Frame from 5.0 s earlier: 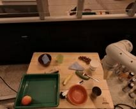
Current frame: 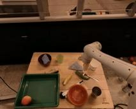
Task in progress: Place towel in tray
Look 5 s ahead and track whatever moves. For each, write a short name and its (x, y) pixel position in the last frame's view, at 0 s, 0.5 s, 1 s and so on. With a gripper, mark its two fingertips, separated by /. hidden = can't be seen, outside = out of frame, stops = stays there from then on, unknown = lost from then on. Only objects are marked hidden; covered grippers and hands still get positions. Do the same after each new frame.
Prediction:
robot's right gripper: (85, 71)/(79, 59) (84, 71)/(77, 60) (84, 71)/(76, 60) (83, 71)/(75, 61) (83, 71)/(75, 61) (83, 72)/(75, 62) (83, 72)/(74, 63) (84, 71)/(75, 63) (81, 69)/(76, 65) (79, 66)/(78, 66) (78, 65)/(78, 64)

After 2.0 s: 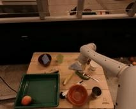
gray folded towel: (76, 67) (76, 67) (76, 67) (76, 67) (76, 67) (75, 66) (75, 66) (72, 67) (70, 68) (67, 70) (65, 71)
robot's right gripper: (83, 71)/(75, 61) (83, 72)/(75, 62) (83, 72)/(74, 63) (84, 71)/(75, 63) (81, 69)/(76, 65) (79, 66)/(78, 66) (78, 65)/(78, 64) (77, 63)/(76, 63) (73, 62)/(72, 61) (71, 61)/(71, 60) (67, 62)/(66, 61)

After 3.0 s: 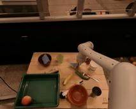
gray folded towel: (75, 66) (72, 67) (70, 68) (67, 70) (65, 71) (62, 72) (59, 74) (57, 75) (54, 77) (51, 78) (49, 79)
robot's right gripper: (78, 65)/(78, 64) (77, 63)/(76, 63) (73, 62)/(72, 61) (71, 61)/(71, 60) (67, 62)/(66, 61) (63, 63)/(62, 63) (63, 65)/(58, 63) (59, 68)/(58, 67) (56, 71)/(55, 71) (54, 74)/(53, 74) (51, 76)/(50, 76)

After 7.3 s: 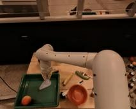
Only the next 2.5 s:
robot's right gripper: (47, 81)/(46, 81) (48, 81)/(45, 82) (51, 80)/(43, 82) (54, 77)/(39, 83) (53, 77)/(39, 83) (53, 77)/(38, 83)

